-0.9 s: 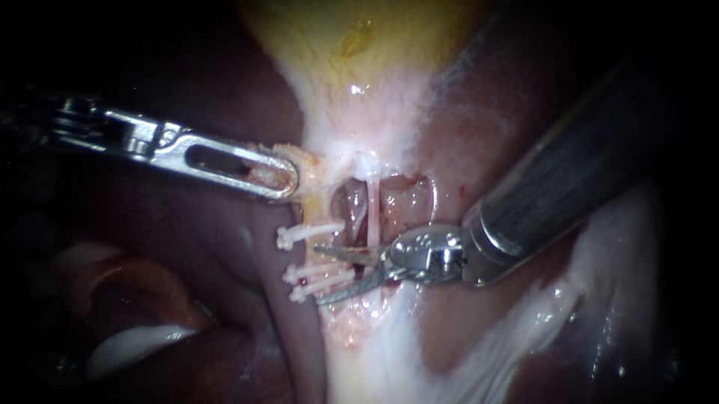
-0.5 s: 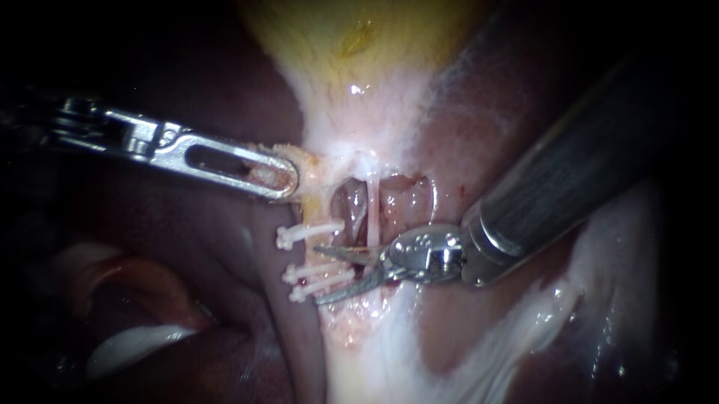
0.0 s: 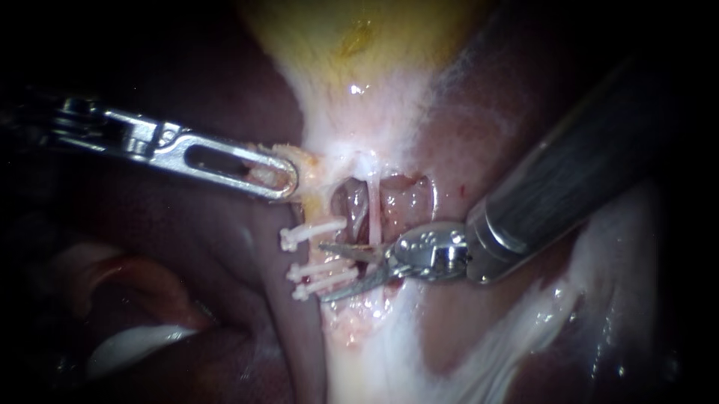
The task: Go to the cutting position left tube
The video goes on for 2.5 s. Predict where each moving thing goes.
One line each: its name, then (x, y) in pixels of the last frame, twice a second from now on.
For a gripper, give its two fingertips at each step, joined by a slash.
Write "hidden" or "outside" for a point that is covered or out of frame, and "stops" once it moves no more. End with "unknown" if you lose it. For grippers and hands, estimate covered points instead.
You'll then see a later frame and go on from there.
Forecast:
right gripper: (319, 246)/(320, 300) (326, 244)/(327, 296) (330, 240)/(331, 292) (319, 238)/(317, 289) (298, 237)/(292, 286) (282, 237)/(272, 284)

